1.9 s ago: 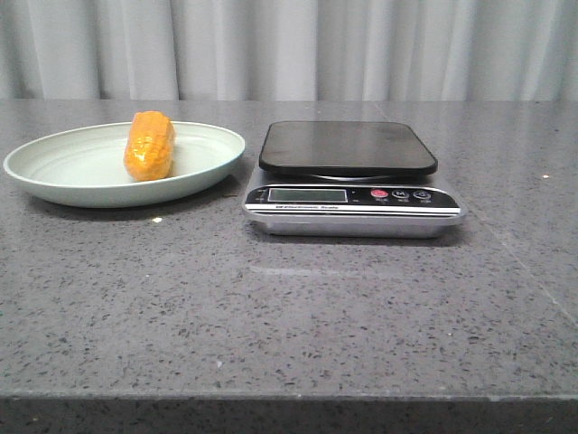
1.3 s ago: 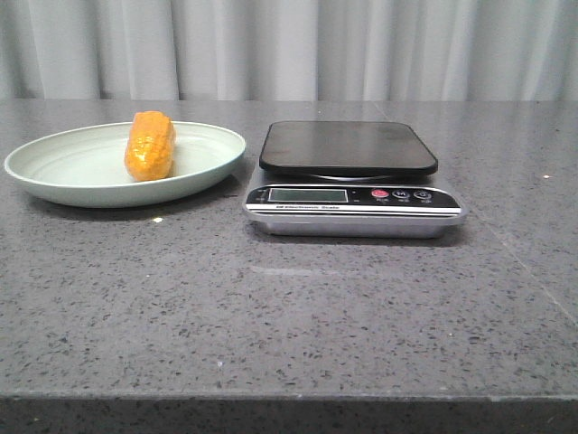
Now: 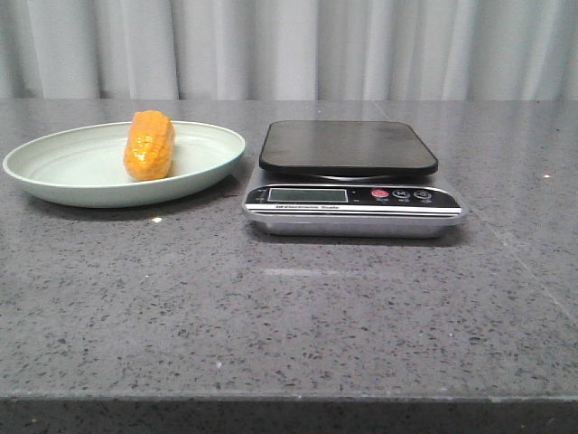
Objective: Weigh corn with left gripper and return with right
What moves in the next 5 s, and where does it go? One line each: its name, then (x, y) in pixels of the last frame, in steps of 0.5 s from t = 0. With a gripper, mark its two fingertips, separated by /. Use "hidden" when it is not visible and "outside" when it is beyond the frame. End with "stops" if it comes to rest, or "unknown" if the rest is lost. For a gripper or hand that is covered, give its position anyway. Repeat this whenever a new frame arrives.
orange corn cob: (150, 146) (150, 146) (150, 146) (149, 146) (142, 142) (169, 108) (280, 48) (302, 73) (323, 98) (339, 117) (339, 117)
left gripper: outside outside outside (77, 105)/(157, 103) (102, 156)/(179, 161) (149, 116)/(208, 128) (255, 49)/(313, 59) (256, 37)/(302, 43) (257, 24)/(291, 26) (258, 15)/(284, 14) outside

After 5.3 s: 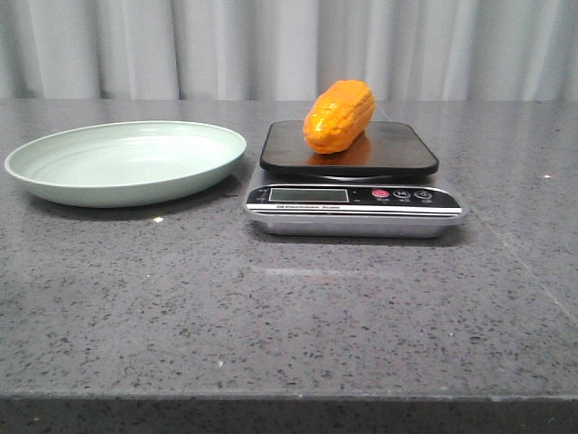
orange corn cob: (339, 117) (339, 117) (339, 117) (339, 117) (339, 117) (339, 117) (339, 117) (313, 106) (213, 114) (133, 142) (143, 147)
right gripper: outside outside outside outside outside (308, 31)/(402, 55) (305, 87)/(395, 101) (280, 117)/(351, 126) (179, 127)/(245, 137) (94, 132)/(180, 142) outside

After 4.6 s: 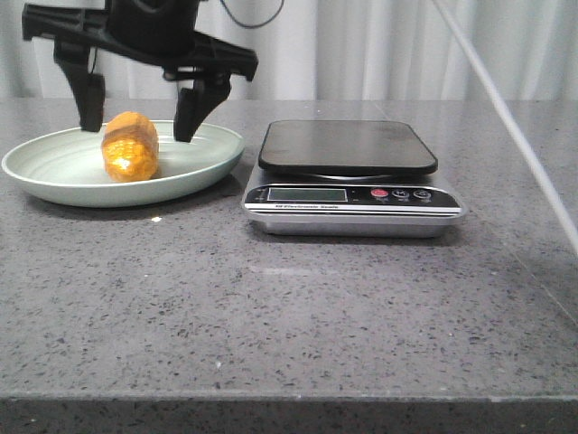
orange corn cob: (130, 147) (145, 147) stops

